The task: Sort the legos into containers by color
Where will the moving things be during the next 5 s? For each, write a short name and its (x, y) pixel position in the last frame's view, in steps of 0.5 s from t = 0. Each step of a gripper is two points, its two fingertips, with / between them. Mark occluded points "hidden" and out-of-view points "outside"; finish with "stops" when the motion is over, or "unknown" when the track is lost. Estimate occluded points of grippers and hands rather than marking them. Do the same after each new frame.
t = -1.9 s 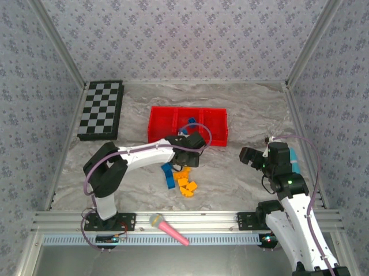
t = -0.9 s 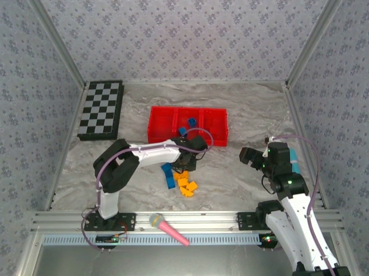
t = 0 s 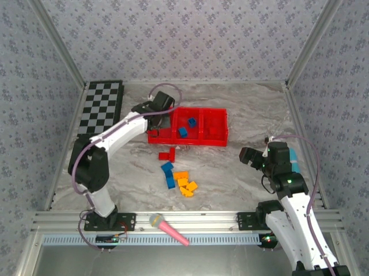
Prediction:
robot's left gripper: (156, 122)/(162, 122) (157, 123)/(168, 123) (155, 136)/(175, 138) (178, 167)/(196, 181) (190, 179)/(200, 190) (190, 176)/(198, 184) (188, 178)/(197, 187) (190, 181)/(196, 188) (190, 183)/(195, 187) (188, 174)/(193, 179) (162, 125)/(168, 126)

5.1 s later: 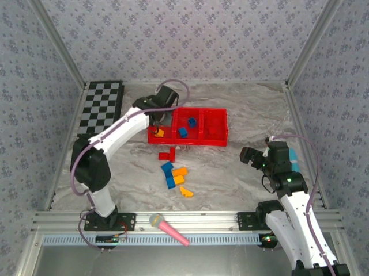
curved orange lego: (186, 192) (186, 192) (186, 192) (186, 192) (186, 192) hidden hidden hidden hidden (160, 120) (160, 122)
robot's left gripper: (158, 118)/(164, 119) (157, 117)/(165, 118) (154, 122)/(173, 123) (159, 172)/(180, 170) (168, 185)/(186, 175) (180, 193)/(191, 183) (184, 191)/(185, 191) (187, 177)/(190, 176) (151, 133)/(155, 132) (153, 117)/(157, 116) (156, 114)/(160, 114)
robot's right gripper: (245, 152)/(265, 158) (245, 152)/(265, 158) (245, 153)/(265, 160) (239, 154)/(257, 163) (233, 164)/(251, 172) (233, 164)/(250, 172) (233, 164)/(250, 171) (235, 163)/(253, 171) (238, 160)/(255, 169) stops

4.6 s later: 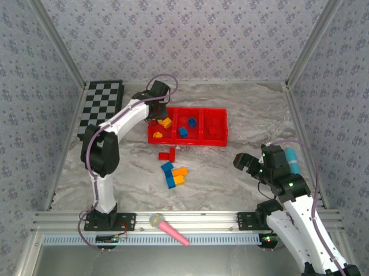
robot's left gripper: (155, 115)/(159, 115) (155, 113)/(162, 113) (148, 121)/(166, 121) (171, 155)/(185, 166) (176, 172)/(183, 181) (180, 175)/(184, 182) (187, 180)/(192, 187) (183, 180)/(190, 189) (184, 182)/(188, 187) (170, 137)/(176, 140) (157, 124)/(163, 125)

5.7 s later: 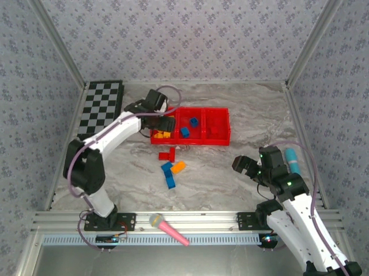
long orange lego: (178, 167) (178, 167) (178, 168) (178, 168) (178, 169) (174, 161) (166, 137) (162, 119) (161, 122) stops
robot's left gripper: (155, 123)/(170, 126) (172, 154)/(184, 163) (181, 161)/(189, 170) (181, 162)/(189, 170) (177, 163)/(183, 169) (175, 162)/(179, 165) (162, 124)/(168, 126) (157, 114)/(163, 116) (154, 114)/(172, 117) (146, 145)/(166, 144) (149, 180)/(167, 173)
robot's right gripper: (236, 163)/(254, 172) (236, 161)/(254, 170) (236, 161)/(254, 171) (236, 162)/(254, 171) (236, 162)/(254, 171) (236, 162)/(254, 171) (236, 162)/(254, 171) (236, 162)/(253, 172) (235, 162)/(252, 171) (231, 163)/(249, 171) (222, 165)/(240, 171)

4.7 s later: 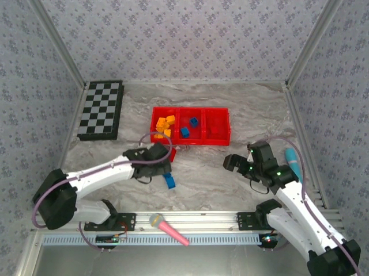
blue lego brick: (171, 183) (171, 183) hidden hidden hidden hidden (189, 124) hidden (189, 124) stops
robot's left gripper: (144, 170)/(164, 166) (155, 183)/(172, 174) (166, 183)/(177, 177) (171, 180)/(177, 178) (181, 144)/(187, 143) (182, 122)/(188, 122) (180, 115)/(195, 116) (162, 130)/(183, 131) (153, 166)/(174, 164) (158, 179)/(174, 171) (160, 178)/(168, 173)

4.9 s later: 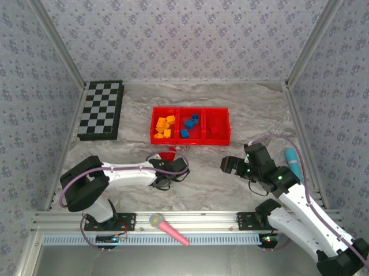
robot's left gripper: (160, 178)/(169, 172) (165, 175)/(167, 174) (181, 132)/(185, 131) (184, 128)/(192, 128) (178, 127)/(196, 128) (153, 155)/(171, 159) (154, 164)/(167, 167) (155, 167)/(164, 169) (157, 167)/(163, 169) (160, 155)/(166, 157) (181, 122)/(187, 123)

